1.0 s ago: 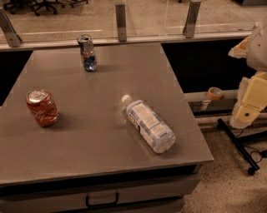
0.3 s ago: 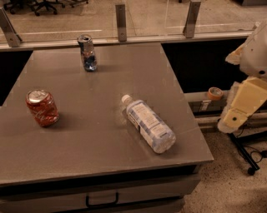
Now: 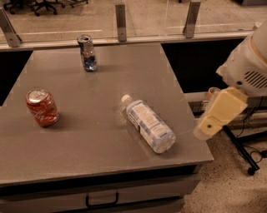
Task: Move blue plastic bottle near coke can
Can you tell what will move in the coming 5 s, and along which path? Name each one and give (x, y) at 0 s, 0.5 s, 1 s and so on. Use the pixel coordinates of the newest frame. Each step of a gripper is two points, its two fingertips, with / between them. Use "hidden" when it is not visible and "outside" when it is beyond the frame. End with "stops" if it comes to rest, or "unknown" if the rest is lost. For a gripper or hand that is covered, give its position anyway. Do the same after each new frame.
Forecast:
clear plastic bottle with blue label: (149, 125) (149, 125) (149, 125) (149, 125) (149, 125) (148, 125) (145, 124) (141, 124) (129, 124) (110, 123) (94, 123)
robot gripper with yellow fingers: (200, 135)/(218, 71) (171, 141)/(202, 82) (167, 141)/(199, 82) (150, 151)/(181, 94) (139, 156)/(170, 103) (134, 154)/(163, 108) (135, 148)/(159, 114) (136, 142)/(155, 120) (126, 139)/(143, 120) (112, 139)/(125, 119) (98, 139)/(109, 119)

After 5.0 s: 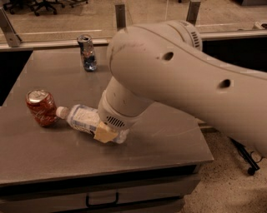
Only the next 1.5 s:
clear plastic bottle with blue label: (94, 123) (90, 127) (90, 130) (92, 131)
robot gripper with yellow fingers: (98, 139)/(109, 119) (94, 143)/(104, 122) (90, 151)/(105, 115) (87, 159)/(107, 108)

